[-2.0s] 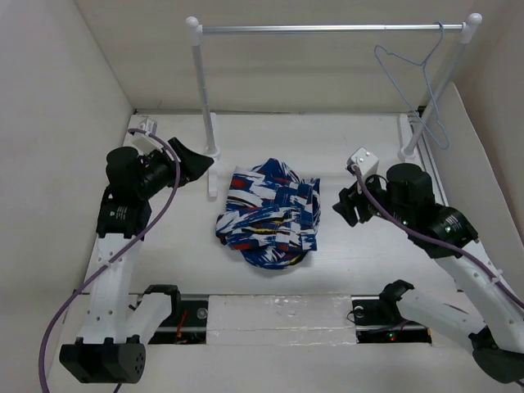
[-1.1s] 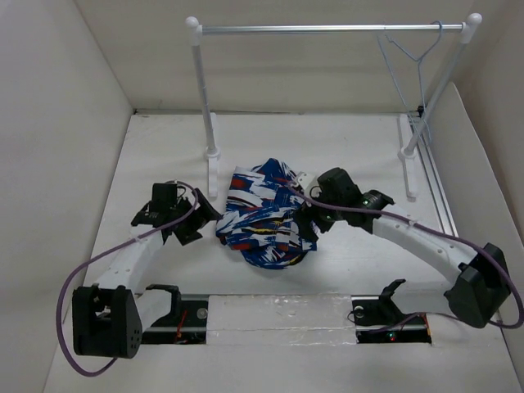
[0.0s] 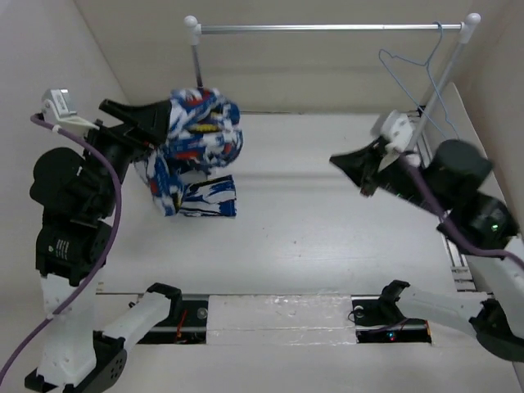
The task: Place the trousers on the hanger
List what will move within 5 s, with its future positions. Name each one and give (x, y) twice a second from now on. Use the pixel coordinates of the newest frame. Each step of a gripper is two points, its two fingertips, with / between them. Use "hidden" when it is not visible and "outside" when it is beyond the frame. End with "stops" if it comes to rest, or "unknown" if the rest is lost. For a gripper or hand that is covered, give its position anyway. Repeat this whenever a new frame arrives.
blue patterned trousers: (192, 153) (193, 186) (193, 187) (193, 189) (214, 202) (218, 214) (212, 214) (210, 212) (212, 209) (227, 209) (261, 211)
light blue wire hanger: (422, 82) (409, 77) (422, 84) (413, 78) stops
robot's left gripper: (151, 114)/(173, 99) (178, 192)/(206, 176) (193, 176)/(221, 170) (210, 178)/(213, 177) (246, 233)/(269, 238) (248, 196)/(275, 198) (273, 209)/(275, 210) (255, 177)/(257, 177) (246, 173)/(249, 172) (253, 171)/(255, 170) (246, 156)/(270, 153)
robot's right gripper: (327, 153)/(327, 153) (295, 224)/(303, 213) (291, 227)/(299, 216) (291, 230)/(301, 217) (286, 217)/(304, 200) (286, 249)/(301, 234) (280, 258)/(280, 258) (291, 306)/(293, 285) (284, 226)/(302, 215) (300, 238)/(300, 238) (385, 213)/(392, 215)

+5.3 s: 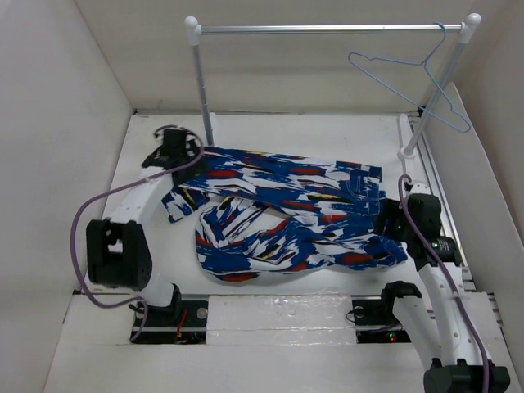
blue patterned trousers: (283, 212) (283, 212) (283, 212) (283, 212) (281, 207) (289, 211) (291, 213) (289, 212) (289, 212) (288, 212) (308, 209)
robot's left gripper: (178, 182)/(203, 169) (137, 204)/(149, 180) (160, 189)/(164, 168) (160, 183)/(162, 165) (163, 135)/(163, 133) (200, 164)/(202, 163) (159, 184)/(177, 166) (168, 184)/(183, 171) (169, 175)/(170, 173) (162, 180)/(164, 179) (146, 175)/(147, 173)
robot's right gripper: (374, 222)/(393, 226) (321, 226)/(331, 221) (300, 239)/(312, 229) (299, 235)/(306, 229) (301, 230)/(311, 224) (305, 230)/(315, 225) (308, 228)/(318, 223) (313, 220)/(325, 213) (365, 190)/(386, 194) (363, 180)/(372, 182) (388, 178)/(388, 178)

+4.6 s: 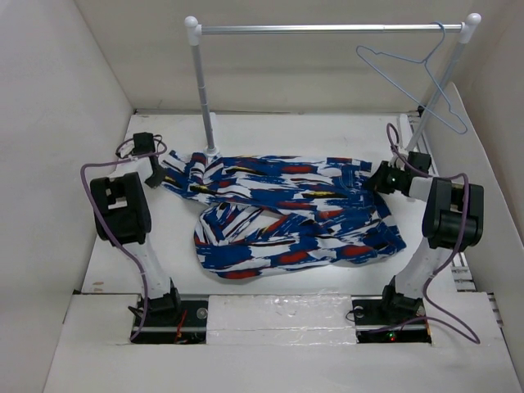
blue patterned trousers: (288, 212) (313, 209) (320, 207) stops
robot's left gripper: (158, 184)/(159, 182) (143, 170)/(144, 169) (145, 183)/(158, 168) (201, 194)/(209, 190) (195, 187)/(203, 182) (180, 173)/(194, 165) (172, 175)/(190, 165) (209, 224)/(221, 219) (211, 238)/(226, 231) (217, 235)/(223, 232) (210, 223)/(212, 222)
robot's right gripper: (364, 185)/(364, 185) (407, 174)/(407, 174) (387, 173)/(398, 175) (263, 225)/(274, 213) (258, 223)/(258, 223) (259, 203)/(259, 203) (287, 211)/(295, 201) (277, 212)/(281, 205) (300, 216)/(305, 207) (306, 219)/(312, 211) (313, 212)/(319, 205)

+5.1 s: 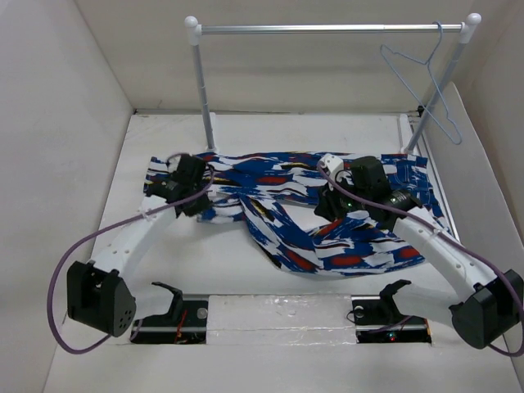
blue patterned trousers: (323, 205) (317, 205) (311, 207) (306, 211) (305, 213) (305, 213) (305, 213) (305, 214) (314, 205) stops
light blue wire hanger: (423, 83) (418, 80) (416, 79) (417, 79) (417, 80) (416, 80) (415, 80) (413, 80) (419, 81) (419, 80) (415, 80)
robot's left gripper: (202, 208)/(204, 207) (129, 176)/(131, 174) (106, 219)/(114, 207) (110, 221)/(129, 198) (170, 199)/(188, 184) (176, 201)/(194, 189) (175, 206)/(193, 194) (175, 208)/(193, 196) (169, 208)/(187, 195) (129, 225)/(139, 203) (138, 210)/(146, 191)
robot's right gripper: (314, 212)/(320, 205) (310, 223)/(317, 215) (311, 234)/(320, 225) (301, 228)/(301, 228) (240, 226)/(245, 217) (242, 224)/(248, 216) (247, 217)/(254, 209) (242, 229)/(242, 229) (249, 185)/(250, 184) (263, 205)/(263, 205) (264, 246)/(267, 239)

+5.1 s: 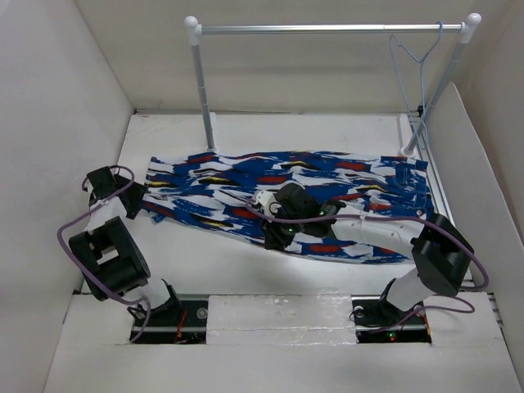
blue patterned trousers: (313, 203) (313, 203) (313, 204) (308, 207) (310, 205) (310, 205) (310, 205) (308, 202) (296, 185) (291, 182) (290, 181)
light blue wire hanger: (413, 79) (418, 81) (417, 82) (417, 80) (416, 79) (416, 81) (418, 79) (416, 80) (415, 79) (405, 72) (405, 75)
robot's left gripper: (139, 206)/(146, 191) (143, 201)/(144, 198) (139, 159)/(140, 157) (126, 225)/(127, 223) (117, 205)/(118, 202) (128, 184)/(130, 181) (137, 179)/(138, 176) (130, 183)/(131, 180) (115, 176)/(116, 174) (122, 163)/(124, 161) (125, 162)/(136, 151)
robot's right gripper: (265, 247)/(268, 241) (263, 243)/(267, 237) (265, 242)/(271, 232) (278, 242)/(285, 232) (323, 222)/(323, 222) (386, 224)/(404, 232) (423, 250)/(437, 267) (424, 258)/(424, 258) (442, 194)/(442, 194) (418, 148)/(432, 156) (410, 160)/(428, 173)

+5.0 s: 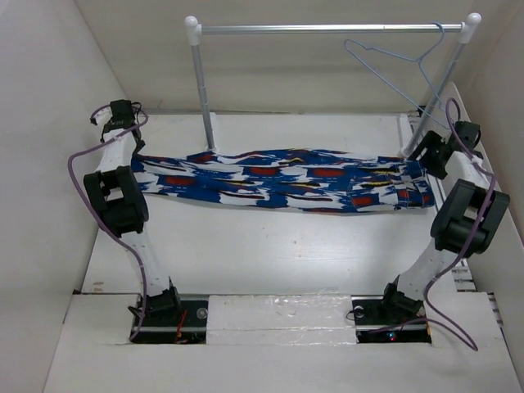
blue patterned trousers: (290, 181) (290, 181) (290, 181) (290, 181) (290, 180) (285, 202) (282, 214) stops
light blue wire hanger: (404, 74) (418, 84) (411, 83) (409, 83) (414, 82) (413, 80) (413, 79) (415, 80) (416, 80) (413, 77) (411, 81)
robot's left gripper: (126, 160)/(134, 153) (120, 193)/(138, 171) (145, 208)/(159, 187) (147, 195)/(153, 183) (146, 189)/(147, 187) (130, 224)/(131, 222) (126, 209)/(142, 194) (208, 182)/(224, 180) (231, 179)/(245, 181) (243, 199)/(256, 203) (246, 203)/(247, 204)
robot's right gripper: (410, 159)/(427, 171) (406, 178)/(418, 186) (384, 204)/(397, 213) (381, 197)/(391, 208) (385, 203)/(386, 204) (391, 229)/(392, 230) (384, 228)/(396, 234) (358, 202)/(370, 200) (307, 188)/(314, 181) (301, 198)/(306, 192) (304, 201)/(304, 201)

